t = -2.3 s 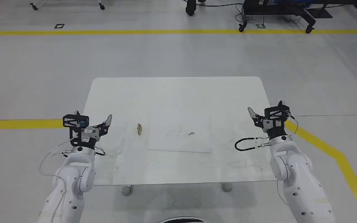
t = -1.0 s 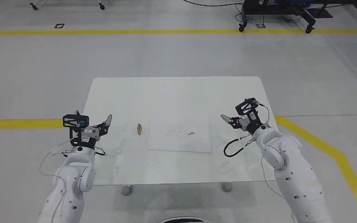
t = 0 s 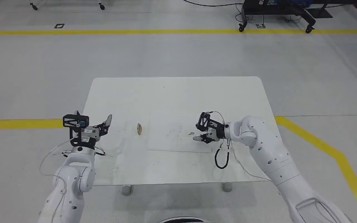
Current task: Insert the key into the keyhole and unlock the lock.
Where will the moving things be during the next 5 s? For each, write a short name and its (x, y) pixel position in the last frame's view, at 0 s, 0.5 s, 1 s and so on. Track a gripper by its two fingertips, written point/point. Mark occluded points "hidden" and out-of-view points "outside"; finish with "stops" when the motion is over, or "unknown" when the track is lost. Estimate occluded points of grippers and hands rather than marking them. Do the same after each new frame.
small metal key: (191, 133) (191, 133) (191, 133) (194, 130) (198, 128) (197, 134) stops
white paper sheet: (180, 132) (180, 131) (180, 131) (183, 127) (189, 125) (189, 130) stops
left gripper: (78, 111)/(111, 115) (78, 111)/(111, 115) (78, 111)/(111, 115) (78, 111)/(111, 115) (78, 111)/(111, 115) (78, 111)/(111, 115) (78, 111)/(111, 115) (87, 98)/(119, 106) (110, 95)/(137, 109) (115, 96)/(139, 114) (148, 105)/(160, 132)
right gripper: (193, 138)/(201, 118) (193, 136)/(198, 123) (193, 134)/(195, 128) (196, 130)/(197, 128) (200, 129)/(200, 126) (198, 135)/(198, 133) stops

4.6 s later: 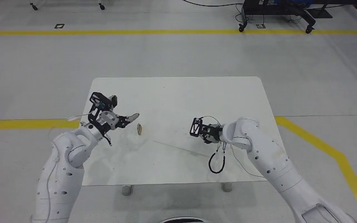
small metal key: (194, 134) (194, 134) (195, 134) (197, 133) (199, 130) (197, 128) (195, 128) (192, 130) (192, 130) (207, 119) (214, 123)
left gripper: (115, 96)/(139, 114) (152, 107)/(163, 133) (169, 116)/(177, 139) (172, 117)/(177, 141) (162, 107)/(173, 133) (157, 103)/(170, 131) (151, 101)/(164, 128) (168, 108)/(176, 132) (169, 111)/(178, 135) stops
right gripper: (195, 134)/(196, 132) (195, 134)/(196, 132) (196, 134)/(196, 132) (198, 133)/(198, 131) (199, 130)/(200, 127) (198, 128)/(199, 126) (196, 128)/(197, 125) (194, 130)/(195, 128) (194, 130)/(195, 128) (209, 120)/(211, 119) (216, 124)/(218, 122)

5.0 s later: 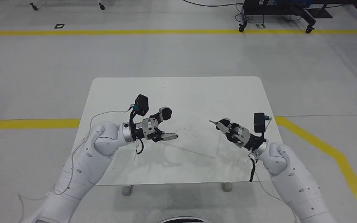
small metal key: (214, 123) (200, 129) (191, 131) (189, 131) (189, 132) (189, 134) (189, 137) (197, 131) (206, 124) (208, 122) (209, 122)
left gripper: (169, 111)/(178, 135) (177, 117)/(183, 139) (183, 120)/(187, 139) (186, 125)/(189, 134) (187, 129)/(189, 134) (187, 132)/(189, 136) (187, 134)/(189, 137) (179, 124)/(183, 134) (168, 110)/(175, 130) (155, 102)/(169, 125) (142, 106)/(158, 130)
right gripper: (216, 124)/(218, 122) (202, 130)/(204, 128) (193, 132)/(196, 130) (191, 131)/(193, 129) (191, 132)/(193, 130) (191, 135)/(192, 133) (190, 137)/(191, 135) (198, 132)/(199, 130) (208, 124)/(209, 123) (210, 123)/(211, 121) (210, 122)/(212, 120)

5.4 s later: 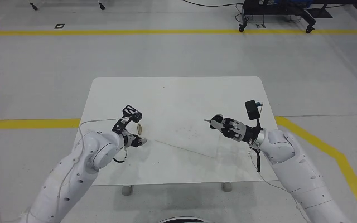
brass padlock: (139, 129) (140, 129) (141, 128) (141, 127) (141, 127) (140, 126) (146, 122) (155, 121) (155, 121) (155, 121) (156, 116)
left gripper: (132, 117)/(147, 140) (136, 121)/(145, 135) (139, 125)/(143, 131) (140, 124)/(142, 129) (138, 120)/(144, 127) (139, 122)/(142, 125) (143, 117)/(145, 120) (152, 116)/(154, 119) (152, 116)/(154, 119) (152, 116)/(154, 119) (152, 111)/(154, 114)

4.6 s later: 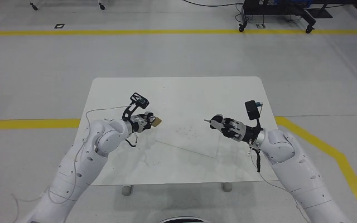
small metal key: (209, 122) (209, 122) (206, 117) (198, 109) (192, 101) (185, 96) (181, 93) (180, 92) (179, 99) (180, 104) (193, 106)
brass padlock: (155, 121) (156, 115) (158, 112) (160, 112) (165, 113) (172, 116) (174, 115) (173, 111) (171, 109) stops
left gripper: (152, 116)/(154, 119) (152, 109)/(154, 113) (154, 107)/(156, 110) (156, 110)/(157, 110) (161, 112)/(163, 110) (168, 115)/(170, 112) (170, 114)/(172, 111) (170, 110)/(172, 108) (170, 107)/(172, 105) (171, 105)/(172, 102) (171, 104)/(172, 101)
right gripper: (210, 122)/(212, 120) (210, 122)/(212, 120) (207, 118)/(209, 116) (199, 109)/(200, 108) (193, 102)/(194, 101) (186, 97)/(187, 96) (182, 94)/(182, 93) (182, 93)/(182, 92) (180, 99)/(181, 99) (182, 104)/(182, 105) (194, 107)/(194, 107)

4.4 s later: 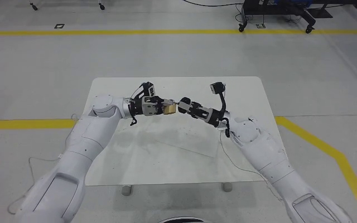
small metal key: (178, 104) (191, 106) (203, 108) (216, 110) (200, 115) (196, 117) (194, 113) (194, 111) (195, 110) (195, 111) (194, 115)
brass padlock: (170, 108) (169, 108) (169, 107) (169, 106) (176, 95) (177, 91) (179, 88) (181, 89) (184, 90) stops
left gripper: (171, 105)/(172, 102) (171, 104)/(172, 101) (171, 103)/(172, 101) (171, 103)/(172, 100) (174, 92)/(176, 90) (174, 88)/(176, 86) (177, 85)/(179, 83) (179, 86)/(181, 84) (181, 88)/(183, 85) stops
right gripper: (179, 104)/(180, 104) (192, 106)/(192, 107) (205, 109)/(204, 109) (218, 111)/(216, 112) (201, 115)/(201, 116) (197, 117)/(196, 118) (195, 113)/(195, 114) (195, 112)/(196, 112) (196, 111)/(197, 110) (196, 113)/(198, 111) (195, 117)/(197, 115)

